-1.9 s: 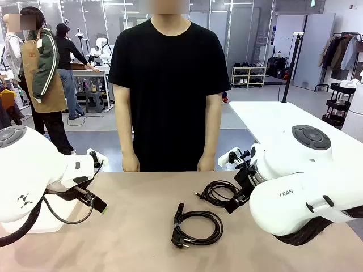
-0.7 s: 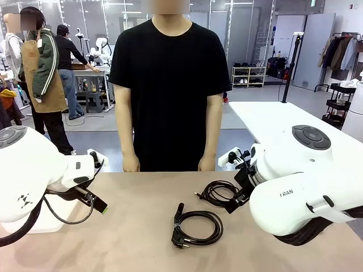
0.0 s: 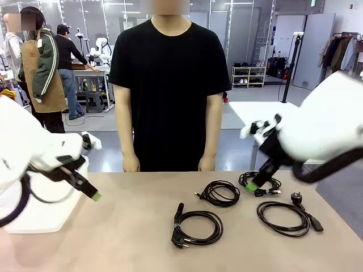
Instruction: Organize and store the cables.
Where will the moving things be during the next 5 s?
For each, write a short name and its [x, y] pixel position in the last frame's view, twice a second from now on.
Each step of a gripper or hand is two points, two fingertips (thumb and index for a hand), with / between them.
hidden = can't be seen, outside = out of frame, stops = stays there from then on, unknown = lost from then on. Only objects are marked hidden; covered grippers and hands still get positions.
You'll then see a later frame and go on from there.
black power cable with round plug: [289, 216] [289, 216] [289, 216] [289, 216] [289, 216] [288, 216] [246, 164] [220, 128] [222, 118] [225, 110] [237, 110]
hand on the left: [138, 173]/[134, 177] [138, 173]/[134, 177] [141, 173]/[137, 177] [144, 172]/[140, 176] [146, 170]/[143, 173] [150, 160]/[147, 163] [163, 160]/[161, 164] [183, 151]/[182, 156] [212, 127]/[211, 132] [240, 110]/[239, 116] [260, 124]/[260, 129]
hand on the right: [199, 171]/[203, 176] [199, 171]/[203, 176] [201, 171]/[205, 175] [213, 164]/[214, 169] [282, 173]/[294, 178] [294, 212]/[310, 214] [253, 161]/[263, 164] [228, 126]/[234, 130] [227, 114]/[234, 116] [226, 104]/[233, 106] outside
robot's left gripper: [97, 198]/[82, 185] [16, 179]/[20, 164] outside outside outside outside outside [4, 180]/[3, 170] [94, 199]/[79, 188] [168, 231]/[140, 223] [185, 227]/[156, 223]
robot's right gripper: [263, 173]/[250, 188] [314, 155]/[314, 173] [360, 166]/[358, 185] stops

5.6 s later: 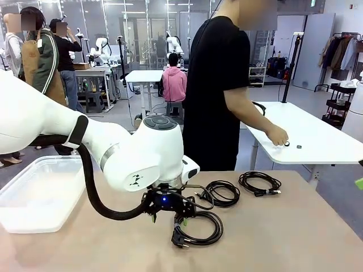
thick black power cable: [197, 227] [197, 227] [197, 227] [196, 227] [194, 226] [183, 215] [141, 199] [120, 200] [111, 197] [81, 189] [51, 181]
black power cable with round plug: [251, 109] hidden [261, 105] [261, 101] [261, 96] [259, 98] [256, 104] [248, 108] [244, 110] [246, 109] [248, 109]
dark velcro cable tie: [287, 143] [288, 141] hidden hidden hidden hidden hidden hidden hidden hidden [252, 96]
hand on the left: [285, 141]/[284, 144] [290, 139]/[288, 142] [267, 96]/[269, 100] [265, 91]/[266, 95] [262, 86]/[264, 90] [259, 82]/[262, 85] [253, 84]/[257, 89] [244, 87]/[249, 93] [242, 93]/[246, 97] [245, 93]/[249, 97] [248, 93]/[251, 97]
hand on the right: outside outside [255, 93]/[260, 96] [252, 89]/[258, 91] [249, 84]/[256, 86] [246, 82]/[254, 84] [242, 85]/[250, 87] [234, 89]/[242, 90] [232, 92]/[240, 94] [238, 90]/[246, 93] [244, 88]/[251, 93]
robot's left gripper: [185, 222]/[157, 219] [183, 221]/[155, 218] [185, 223]/[159, 223] [177, 227]/[169, 228] [177, 229]/[171, 229] [171, 217]/[165, 217] [122, 193]/[117, 192] [107, 198]/[102, 197] [109, 197]/[104, 197] [59, 181]/[54, 180] [17, 172]/[12, 173]

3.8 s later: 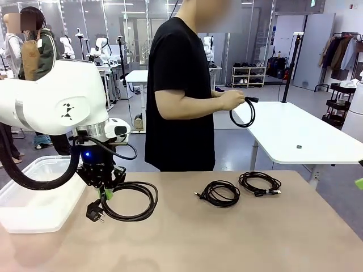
thick black power cable: [123, 201] [93, 192] [63, 184] [40, 179] [43, 189] [41, 202] stops
hand on the left: [241, 92]/[245, 97] [244, 93]/[248, 97] [247, 93]/[250, 97] [251, 93]/[254, 97] [255, 90]/[260, 95] [256, 89]/[261, 97] [257, 89]/[261, 96] [257, 90]/[261, 97] [255, 93]/[258, 102] [252, 91]/[258, 98] [252, 90]/[258, 96]
hand on the right: [230, 93]/[238, 94] [236, 91]/[243, 93] [242, 88]/[249, 93] [247, 87]/[253, 92] [248, 86]/[254, 90] [247, 86]/[253, 90] [247, 85]/[253, 90] [248, 86]/[254, 90] [248, 86]/[253, 91] stops
robot's left gripper: [109, 197]/[104, 197] [91, 192]/[86, 192] [20, 168]/[15, 169] [30, 181]/[24, 182] [41, 181]/[16, 185] [39, 179]/[16, 183] [38, 178]/[13, 183] [38, 179]/[14, 183] [38, 178]/[14, 182] [23, 173]/[0, 174] [8, 187]/outside

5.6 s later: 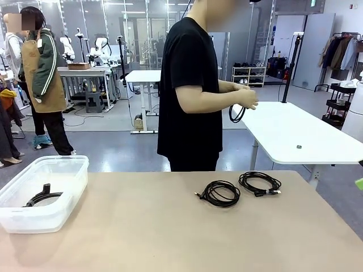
black power cable with round plug: [239, 109] [238, 110] [235, 110] [232, 127] [225, 132] [194, 161] [166, 212] [174, 211] [172, 215] stops
dark velcro cable tie: hidden hidden hidden hidden hidden hidden [148, 210] [156, 211] [154, 213] stops
hand on the left: [253, 92]/[258, 100] [253, 97]/[254, 107] [252, 100]/[250, 109] [233, 120]/[231, 128] [216, 129]/[217, 136] [185, 158]/[190, 168] [150, 205]/[145, 216] [153, 205]/[157, 216] [158, 207]/[145, 218] [171, 172]/[165, 178] [169, 170]/[164, 175]
hand on the right: [244, 87]/[250, 90] [246, 90]/[253, 94] [251, 96]/[256, 101] [240, 120]/[245, 125] [237, 128]/[237, 134] [233, 139]/[231, 144] [232, 149]/[229, 153] [232, 153]/[230, 156] [233, 153]/[230, 157] [231, 150]/[231, 154] [236, 155]/[236, 159]
robot's left gripper: outside outside outside outside outside outside outside outside outside outside [32, 176]/[27, 160]

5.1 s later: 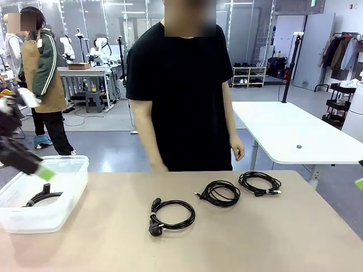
black power cable with round plug: [171, 216] [171, 216] [171, 216] [171, 216] [171, 216] [171, 216] [171, 216] [171, 216] [171, 216] [168, 213] [143, 186]
thin black coiled cable: [220, 194] [220, 194] [220, 194] [219, 191] [218, 172] [224, 141] [206, 118] [189, 112] [197, 113] [212, 112] [233, 105]
dark velcro cable tie: [153, 214] [153, 214] [153, 214] [153, 214] [153, 214] [153, 214] [153, 214] [153, 214] [153, 212] [150, 201] [124, 169]
hand on the left: [167, 172]/[162, 177] [181, 170]/[177, 174] [224, 166]/[222, 170] [230, 182]/[228, 187] [229, 163]/[226, 167] [230, 126]/[225, 131] [209, 104]/[206, 112] [183, 107]/[188, 117] [198, 112]/[197, 117] [216, 113]/[212, 117] [236, 104]/[235, 109]
hand on the right: [237, 156]/[238, 160] [244, 160]/[244, 165] [248, 151]/[247, 157] [258, 135]/[256, 142] [251, 138]/[246, 144] [234, 142]/[223, 145] [212, 122]/[209, 129] [198, 109]/[199, 116] [206, 110]/[208, 116] [220, 108]/[220, 115] [237, 104]/[237, 110]
robot's left gripper: [49, 177]/[41, 163] [123, 200]/[102, 192] [139, 202]/[117, 194] [138, 202]/[115, 194] [151, 202]/[126, 204] [162, 210]/[137, 215] [161, 211]/[137, 215] [159, 213]/[142, 215] [157, 217]/[146, 218] [154, 214]/[149, 214] [131, 180]/[126, 180]

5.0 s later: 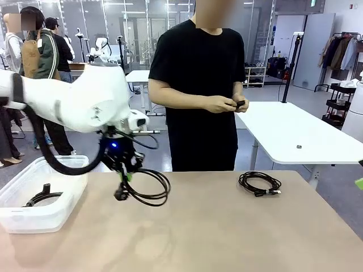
black power cable with round plug: [143, 186] [122, 186] [124, 187] [91, 189] [59, 191] [34, 193] [36, 195] stops
thin black coiled cable: [233, 105] [250, 98] [254, 101] [260, 101] [267, 102] [265, 102] [231, 104] [204, 105] [187, 106] [188, 106] [198, 105]
dark velcro cable tie: [124, 169] [103, 170] [104, 171] [73, 176] [42, 182] [18, 188] [22, 194] [24, 198] stops
hand on the left: [236, 104]/[235, 109] [258, 97]/[257, 103] [266, 98]/[264, 104] [272, 102]/[270, 109] [278, 107]/[276, 113] [274, 109]/[273, 114] [233, 103]/[236, 106] [201, 99]/[208, 100] [183, 100]/[191, 101] [182, 100]/[190, 102] [194, 100]/[201, 101]
hand on the right: [237, 104]/[237, 110] [255, 94]/[263, 98] [260, 95]/[267, 101] [264, 97]/[272, 101] [268, 99]/[277, 101] [266, 101]/[274, 101] [236, 100]/[240, 105] [212, 100]/[212, 107] [196, 101]/[193, 109] [197, 102]/[192, 110] [206, 100]/[203, 108]
robot's left gripper: [131, 180]/[126, 180] [109, 176]/[104, 176] [109, 176]/[104, 175] [29, 167]/[25, 167] [28, 182]/[23, 182] [30, 177]/[11, 180] [30, 176]/[9, 179] [29, 176]/[8, 180] [30, 177]/[8, 180] [30, 176]/[9, 179] [27, 156]/[10, 155]

